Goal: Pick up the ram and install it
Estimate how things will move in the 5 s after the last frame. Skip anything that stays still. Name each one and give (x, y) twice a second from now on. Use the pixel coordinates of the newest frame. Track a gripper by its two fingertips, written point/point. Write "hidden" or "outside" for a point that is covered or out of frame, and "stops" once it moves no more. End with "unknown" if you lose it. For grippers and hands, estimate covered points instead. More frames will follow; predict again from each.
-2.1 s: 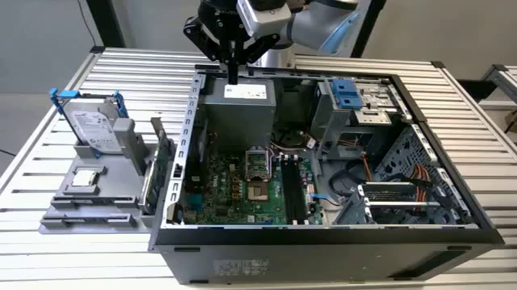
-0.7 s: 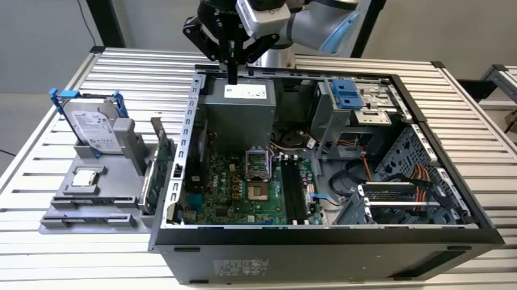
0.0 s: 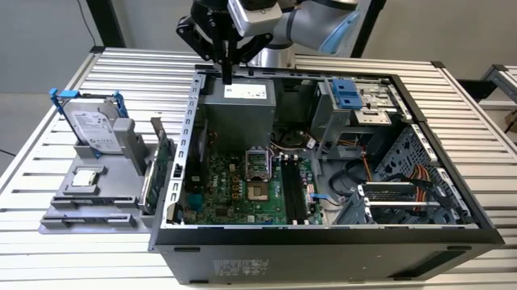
gripper: (228, 81)/(228, 81) (224, 81)/(224, 81) (219, 80)/(219, 80) (215, 80)/(215, 80) (210, 80)/(210, 80) (206, 80)/(206, 80) (203, 80)/(203, 80) (201, 80)/(201, 80) (197, 80)/(197, 80) (195, 80)/(195, 80) (192, 80)/(192, 80)

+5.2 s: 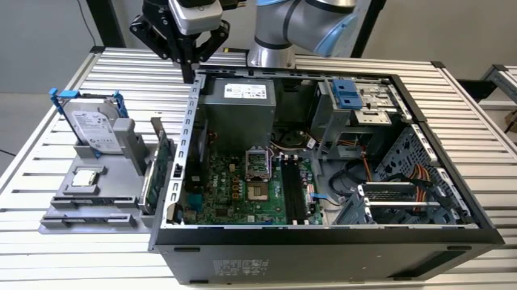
gripper: (191, 80)/(191, 80) (188, 79)/(188, 79) (185, 79)/(185, 79) (182, 79)/(182, 79) (179, 79)/(179, 79) (175, 79)/(175, 79) (170, 79)/(170, 79) (165, 79)/(165, 79) (161, 79)/(161, 79) (156, 78)/(156, 78) (152, 78)/(152, 78)

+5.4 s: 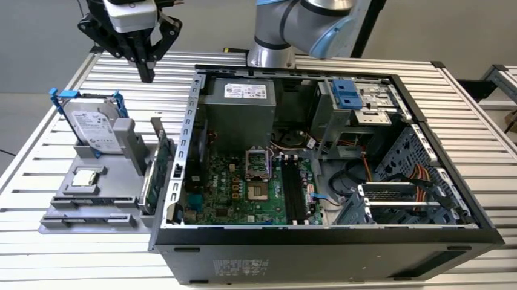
gripper: (148, 78)/(148, 78) (144, 78)/(144, 78) (139, 78)/(139, 78) (136, 78)/(136, 78) (132, 78)/(132, 78) (128, 78)/(128, 78) (122, 78)/(122, 78) (117, 78)/(117, 78) (112, 77)/(112, 77) (107, 77)/(107, 77) (102, 77)/(102, 77)

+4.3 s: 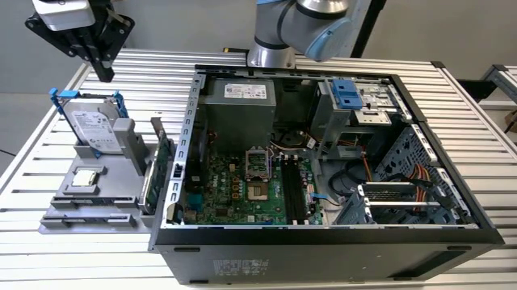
gripper: (109, 77)/(109, 77) (104, 77)/(104, 77) (98, 77)/(98, 77) (94, 77)/(94, 77) (89, 77)/(89, 77) (84, 77)/(84, 77) (81, 76)/(81, 76) (79, 76)/(79, 76) (79, 76)/(79, 76) (79, 77)/(79, 77) (77, 80)/(77, 80)

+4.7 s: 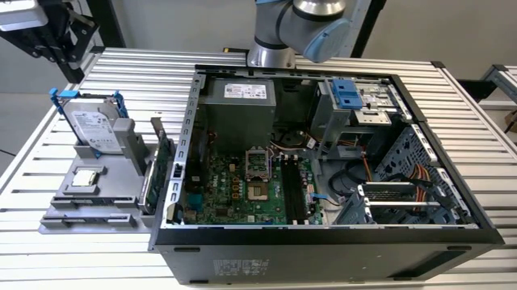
gripper: (78, 78)/(78, 78) (76, 81)/(76, 81) (74, 84)/(74, 84) (73, 86)/(73, 86) (72, 87)/(72, 87) (71, 89)/(71, 89) (69, 92)/(69, 92) (68, 94)/(68, 94) (66, 97)/(66, 97) (65, 99)/(65, 99) (63, 102)/(63, 102)

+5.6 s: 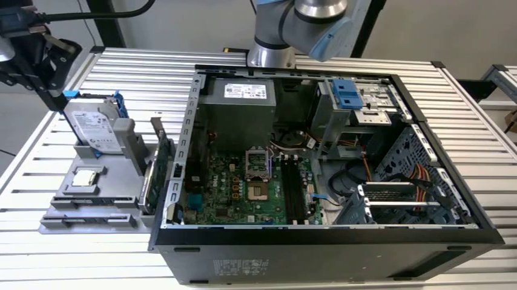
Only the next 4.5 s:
gripper: (61, 105)/(61, 105) (57, 109)/(57, 109) (54, 111)/(54, 111) (52, 111)/(52, 111) (50, 112)/(50, 112) (50, 112)/(50, 112) (50, 113)/(50, 113) stops

